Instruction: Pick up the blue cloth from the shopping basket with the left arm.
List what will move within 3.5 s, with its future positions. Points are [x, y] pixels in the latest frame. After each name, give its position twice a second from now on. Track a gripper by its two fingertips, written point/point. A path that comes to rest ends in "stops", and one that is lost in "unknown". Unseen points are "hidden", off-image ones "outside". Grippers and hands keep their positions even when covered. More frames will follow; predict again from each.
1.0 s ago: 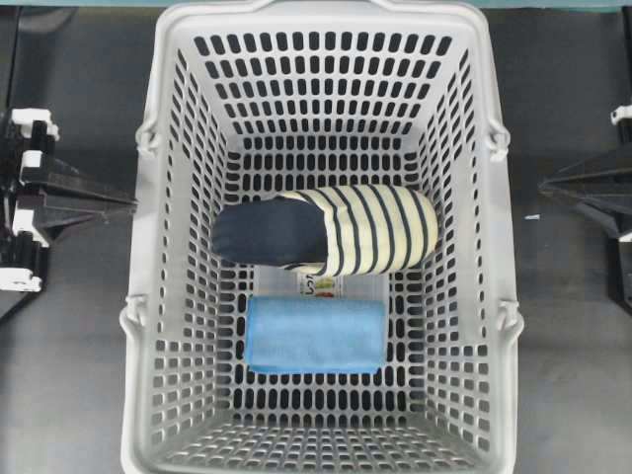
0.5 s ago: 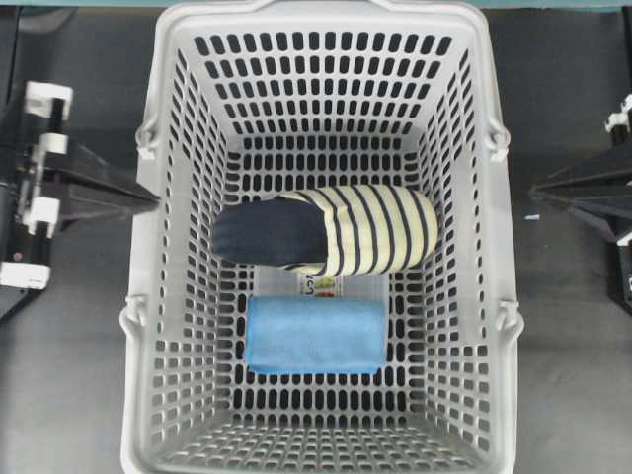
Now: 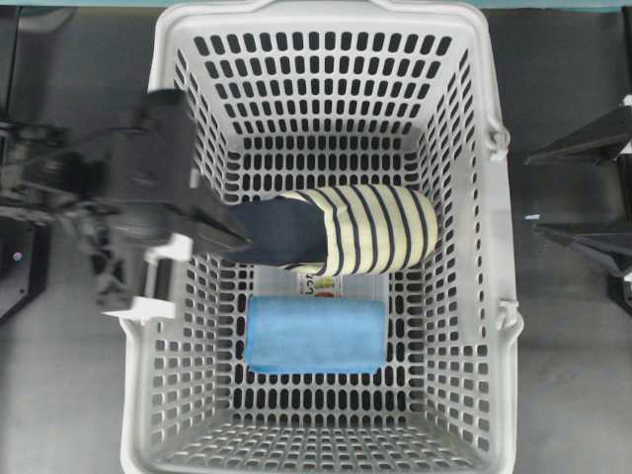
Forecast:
blue cloth: [315, 335] [315, 335] [314, 335] [311, 338] [306, 336] [309, 313] [305, 283] [286, 265]
robot's left gripper: [275, 230]/[273, 248] [342, 267]/[335, 352] [345, 293]/[340, 368] [340, 302]/[337, 365] [338, 322]/[337, 340] [355, 289]/[354, 312] [356, 271]/[355, 294] [301, 249]/[300, 273]
robot's right gripper: [556, 248]/[547, 162] [563, 246]/[554, 159] [563, 246]/[554, 159] [565, 246]/[556, 158] [571, 244]/[561, 156] stops

